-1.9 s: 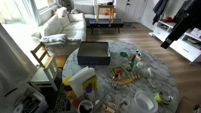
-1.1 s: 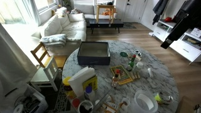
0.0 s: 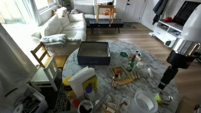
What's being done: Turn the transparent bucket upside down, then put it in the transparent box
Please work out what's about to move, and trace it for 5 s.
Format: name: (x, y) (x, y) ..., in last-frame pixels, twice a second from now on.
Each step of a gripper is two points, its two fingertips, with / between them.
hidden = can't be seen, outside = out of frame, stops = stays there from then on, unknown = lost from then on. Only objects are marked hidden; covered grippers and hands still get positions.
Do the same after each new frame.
transparent plastic bucket: (145, 102) (145, 102) (145, 102) (146, 101) (148, 98) (150, 94) (150, 90) (150, 85) (155, 82) (153, 85) (151, 87)
gripper: (165, 81)/(160, 88) (164, 81)/(160, 88) (160, 84)/(154, 91) (153, 87)/(147, 93) (150, 94)/(147, 96) (152, 91)/(151, 91) (155, 83)/(155, 84) (153, 79)/(153, 80) (156, 79)/(150, 84) (156, 77)/(144, 82) (157, 74)/(144, 78)

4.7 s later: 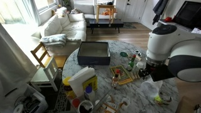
gripper: (157, 75)/(144, 78) (158, 74)/(144, 77) (165, 73)/(151, 73) (164, 77)/(150, 74) (160, 81)/(147, 77) (161, 83)/(148, 79) (163, 81)/(150, 78) (164, 83)/(150, 79) (162, 83)/(150, 79) (161, 82)/(149, 77) (161, 85)/(149, 80)

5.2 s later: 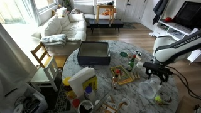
transparent plastic bucket: (150, 88) (148, 87) (147, 87) (149, 89) (150, 89) (149, 88) (147, 87) (146, 86) (147, 85) (150, 83) (148, 85)
gripper: (160, 84)/(150, 80) (154, 78)/(149, 76) (156, 78)/(150, 76) (161, 83)/(149, 77) (161, 87)/(149, 81) (160, 86)/(147, 80) (156, 84)/(144, 79) (153, 83)/(143, 78) (153, 82)/(142, 77) (152, 75)/(140, 73) (145, 73)/(135, 75)

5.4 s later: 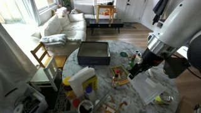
transparent plastic bucket: (146, 87) (145, 88) (125, 92) (118, 89) (112, 84) (106, 79) (104, 79) (102, 79) stops
gripper: (140, 73)/(131, 78) (139, 73)/(130, 78) (117, 75)/(110, 83) (113, 74)/(106, 84) (108, 68)/(100, 75) (104, 65)/(94, 72) (103, 66)/(94, 72) (101, 65)/(92, 71) (101, 65)/(91, 71) (101, 67)/(92, 73) (102, 67)/(93, 72)

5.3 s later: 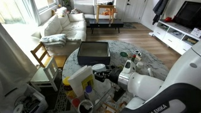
transparent plastic bucket: (101, 79) (101, 80) (101, 81) (100, 80) (100, 79) (100, 81) (100, 83) (100, 85) (100, 86) (101, 87) (101, 88)
white bottle with blue cap: (90, 94) (90, 95) (90, 95) (90, 95) (89, 95) (87, 97) (84, 98) (85, 97) stops
gripper: (102, 67)/(93, 72) (101, 68)/(92, 74) (102, 68)/(92, 75) (101, 67)/(91, 73) (101, 67)/(91, 72) (101, 66)/(91, 71) (102, 75)/(92, 81) (105, 76)/(96, 82) (105, 77)/(96, 83) (108, 79)/(99, 86) (110, 79)/(102, 87)

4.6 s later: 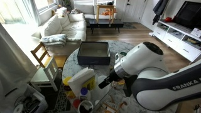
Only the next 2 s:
gripper: (108, 79)/(100, 87) (110, 78)/(102, 86) (110, 73)/(103, 81) (109, 63)/(102, 71) (118, 54)/(116, 62)

